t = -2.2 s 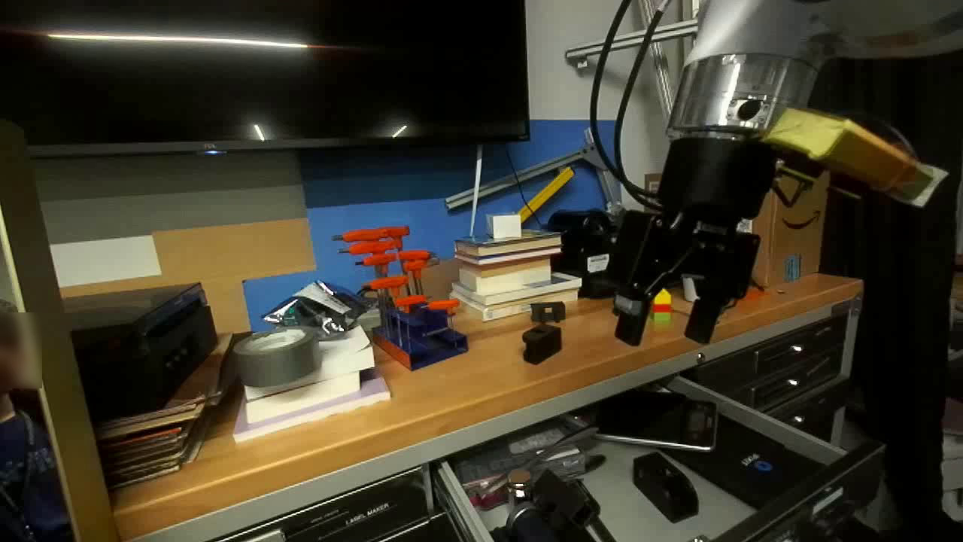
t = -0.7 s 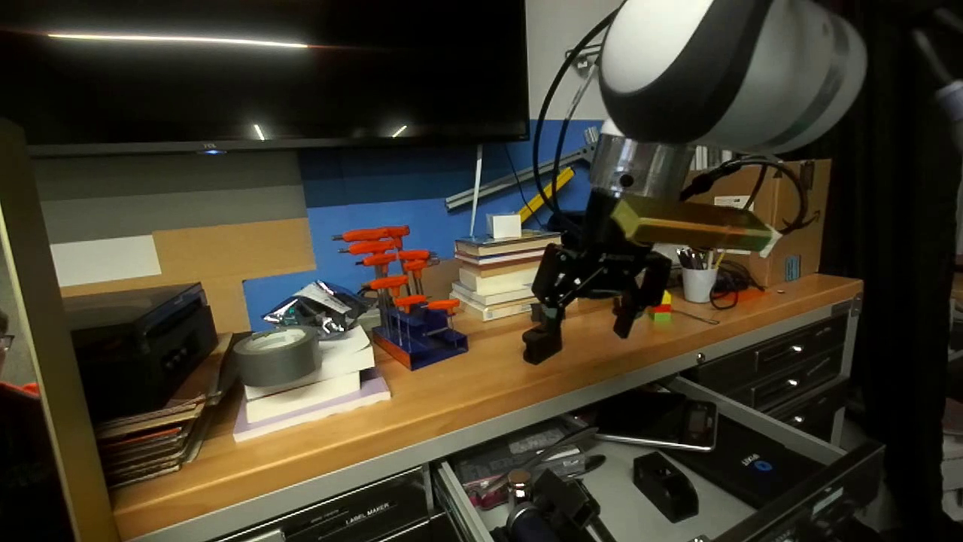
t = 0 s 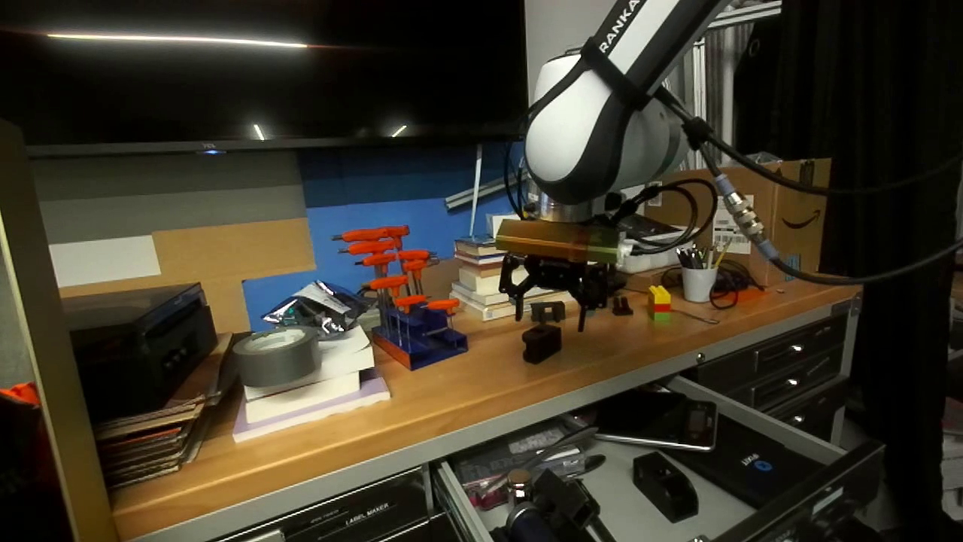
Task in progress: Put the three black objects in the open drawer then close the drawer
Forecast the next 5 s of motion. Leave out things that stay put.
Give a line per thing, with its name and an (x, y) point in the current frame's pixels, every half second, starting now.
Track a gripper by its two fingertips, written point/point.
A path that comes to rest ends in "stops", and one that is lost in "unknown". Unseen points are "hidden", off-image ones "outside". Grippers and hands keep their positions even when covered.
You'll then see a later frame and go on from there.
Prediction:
black rectangular holder: (542, 343) (542, 343) (542, 343) (542, 343) (543, 345) (552, 355) (561, 366) (597, 420) (617, 453) (624, 476) (623, 489)
gripper: (578, 328)/(521, 319) (534, 335)/(488, 319) (544, 339)/(505, 323) (559, 348)/(521, 332) (560, 353)/(533, 342) (557, 353)/(537, 345) (577, 373)/(549, 368) (614, 423)/(580, 423) (639, 463)/(605, 468) (632, 473)/(600, 477) (648, 474)/(597, 479)

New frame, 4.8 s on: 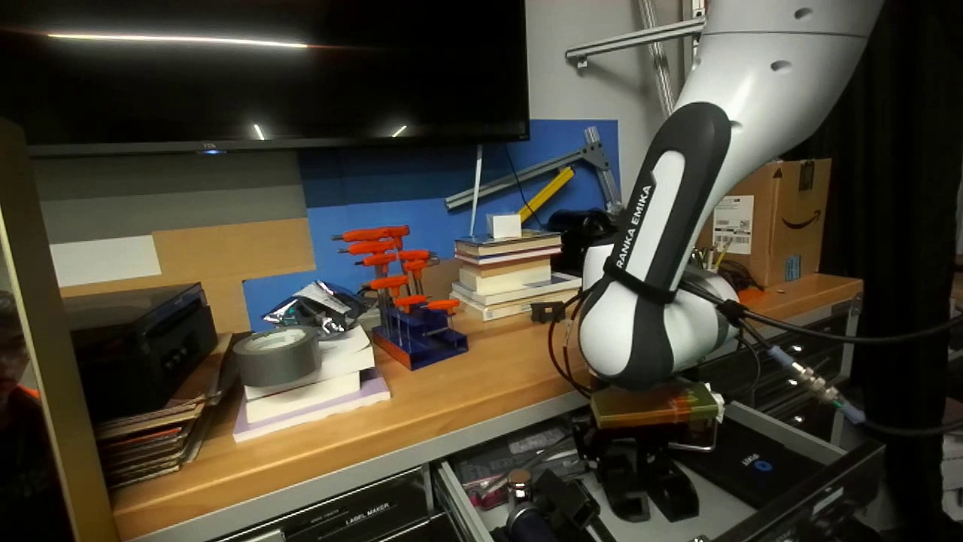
gripper: (638, 474)/(601, 479) (644, 456)/(586, 460) (610, 373)/(554, 377) (571, 308)/(520, 310) (547, 301)/(502, 304) (544, 309)/(504, 314) (552, 302)/(515, 307) (559, 294)/(522, 300) (564, 299)/(527, 306) stops

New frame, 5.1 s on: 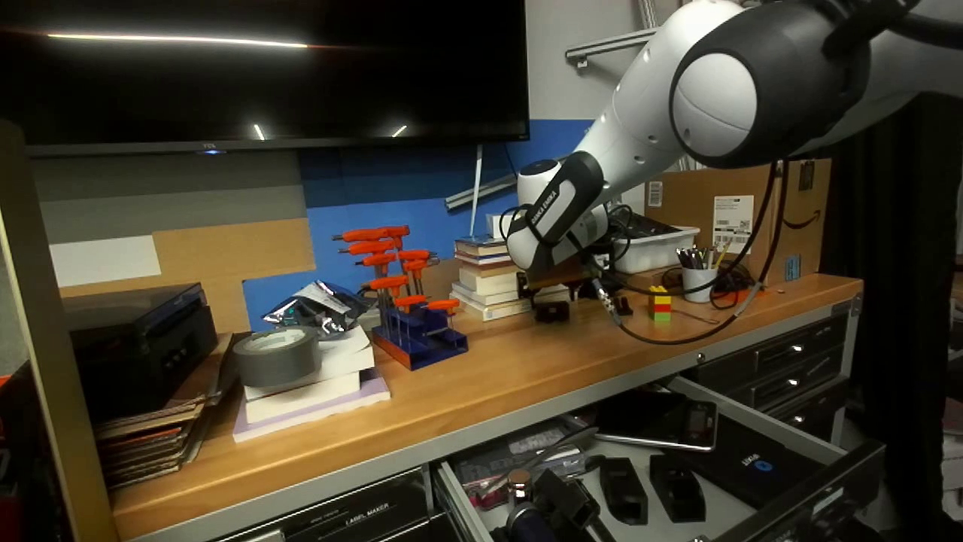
black camera mount: (552, 312) (552, 312) (552, 312) (552, 312) (551, 313) (547, 322) (559, 338) (583, 365) (615, 431) (642, 490) (648, 518)
gripper: (571, 298)/(535, 307) (573, 301)/(537, 310) (572, 303)/(536, 313) (570, 305)/(538, 313) (571, 306)/(538, 314) (566, 314)/(532, 323) (575, 328)/(536, 337) (608, 353)/(562, 363) (653, 423)/(598, 439) (677, 482)/(617, 500) (678, 506)/(618, 521)

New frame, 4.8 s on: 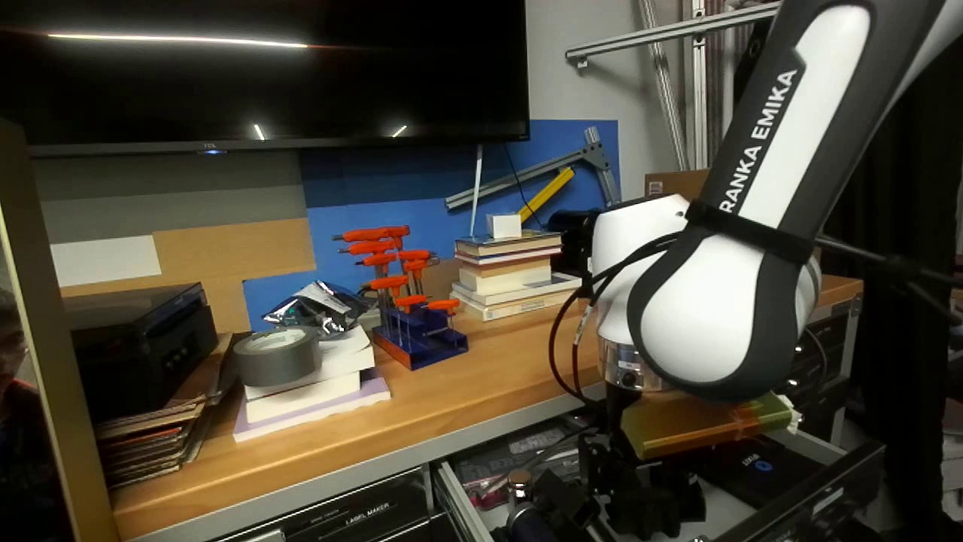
gripper: (675, 499)/(615, 515) (685, 511)/(625, 524) (682, 498)/(615, 508) (637, 422)/(577, 430) (611, 350)/(556, 357) (603, 302)/(554, 309) (600, 311)/(556, 319) (606, 296)/(566, 302) (623, 284)/(586, 290) (637, 296)/(601, 302) (640, 304)/(604, 309)

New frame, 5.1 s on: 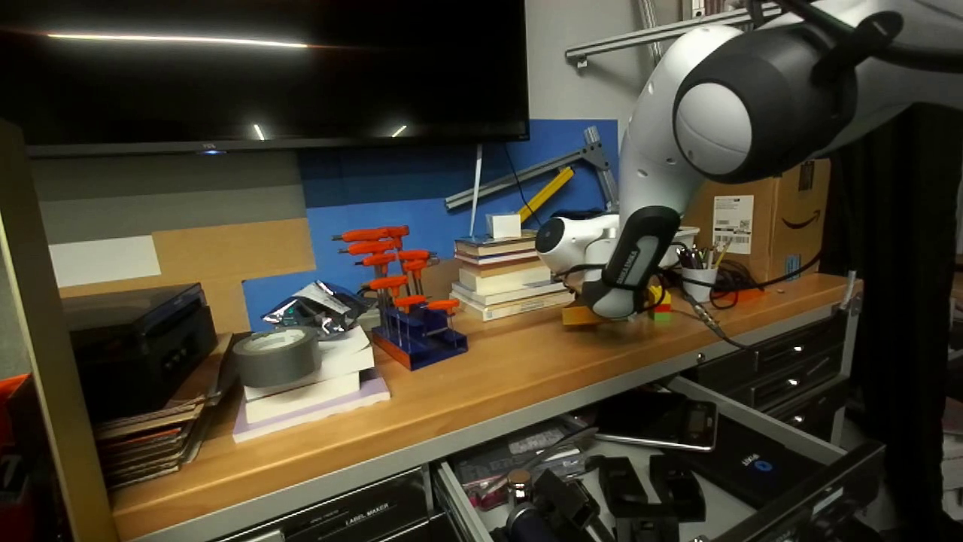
small black clip: hidden hidden hidden (582, 309) (586, 327) (616, 382) (663, 424) (716, 463) (731, 490) (723, 507) (719, 512)
gripper: (640, 304)/(604, 309) (627, 308)/(606, 310) (622, 309)/(602, 311) (599, 311)/(576, 315) (601, 330)/(574, 334) (624, 391)/(593, 395) (682, 432)/(649, 439) (747, 460)/(710, 466) (767, 497)/(728, 503) (754, 505)/(714, 509) (764, 487)/(694, 491)

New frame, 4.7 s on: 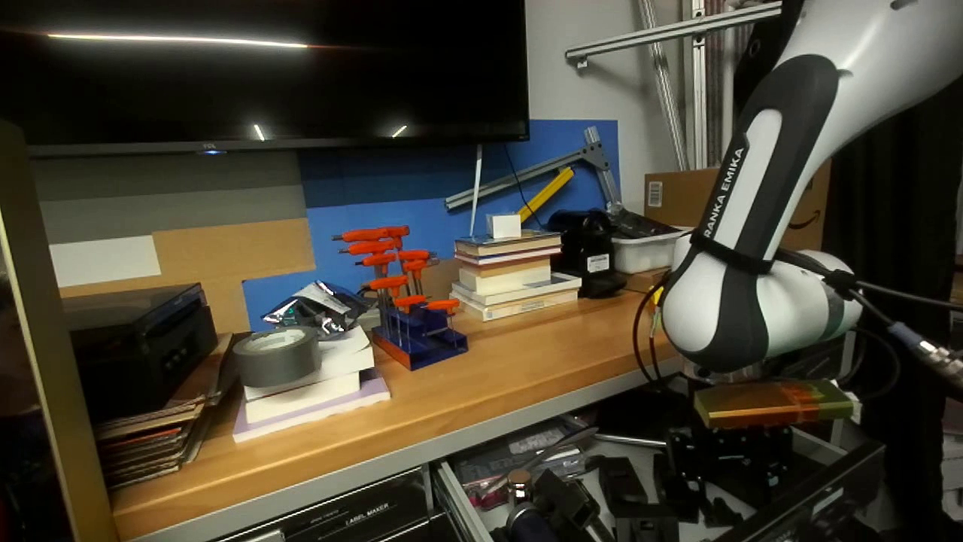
black rectangular holder: (623, 489) (623, 489) (623, 489) (623, 489) (618, 485) (608, 478) (598, 471) (585, 461) hidden hidden hidden
black camera mount: (647, 528) (647, 528) (647, 528) (647, 528) (640, 524) (627, 514) (615, 505) (599, 494) hidden hidden hidden
grey drawer with black front: (659, 482) (659, 482) (659, 482) (659, 482) (654, 482) (645, 481) (636, 480) (612, 477) (592, 472) (585, 468) (585, 468)
gripper: (759, 500)/(705, 505) (762, 468)/(692, 473) (776, 450)/(700, 449) (824, 499)/(735, 482) outside/(698, 506) outside/(679, 510) outside/(654, 496) (644, 532)/(594, 485) (582, 508)/(540, 466) (576, 467)/(532, 431) (612, 456)/(552, 433)

